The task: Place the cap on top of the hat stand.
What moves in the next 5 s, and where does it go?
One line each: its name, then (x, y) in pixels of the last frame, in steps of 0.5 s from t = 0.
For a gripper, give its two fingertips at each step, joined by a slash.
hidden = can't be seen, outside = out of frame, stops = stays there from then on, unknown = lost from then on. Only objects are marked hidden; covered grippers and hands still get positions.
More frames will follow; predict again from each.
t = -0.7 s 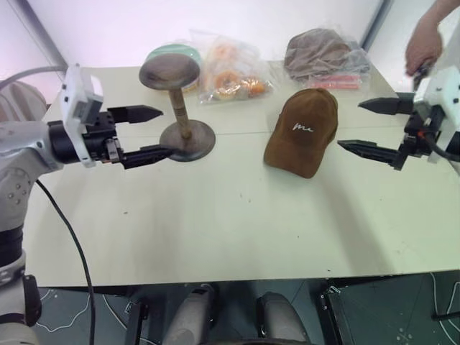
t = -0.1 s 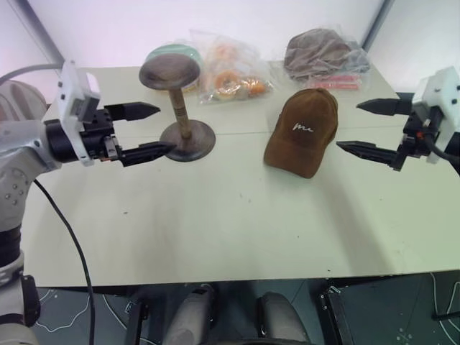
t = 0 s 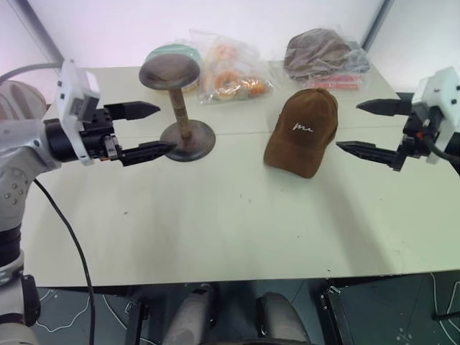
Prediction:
brown baseball cap: (302, 132) (302, 132) (302, 132) (302, 132) (302, 132) (301, 132) (299, 131) (297, 129) (297, 110) (288, 48) (231, 14)
left gripper: (160, 109)/(178, 144) (163, 110)/(179, 146) (167, 116)/(183, 150) (169, 122)/(185, 157) (170, 125)/(185, 160) (169, 125)/(184, 161) (166, 125)/(182, 161) (164, 124)/(180, 161) (161, 123)/(179, 159) (152, 120)/(171, 153) (124, 123)/(150, 149)
right gripper: (356, 106)/(336, 143) (348, 117)/(329, 154) (330, 129)/(306, 162) (317, 147)/(290, 176) (316, 159)/(291, 185) (317, 161)/(299, 182) (319, 162)/(309, 173) (321, 159)/(319, 163) (327, 137)/(325, 141) (328, 83)/(325, 87) (277, 49)/(275, 53)

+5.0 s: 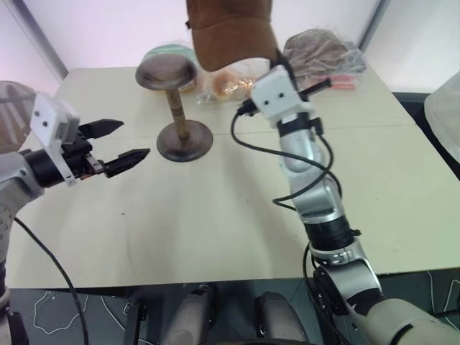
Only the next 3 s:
brown baseball cap: (231, 14) (200, 37) (168, 60) (163, 81) (165, 101) stops
left gripper: (124, 123)/(150, 149) (114, 125)/(142, 150) (103, 127)/(133, 151) (98, 128)/(130, 153) (97, 129)/(128, 154) (101, 128)/(129, 155) (106, 137)/(126, 167)
right gripper: (277, 49)/(275, 53) (247, 72)/(245, 76) (217, 95)/(215, 100) (205, 113)/(203, 118) (198, 135)/(195, 146) (215, 141)/(208, 167) (254, 103)/(244, 132)

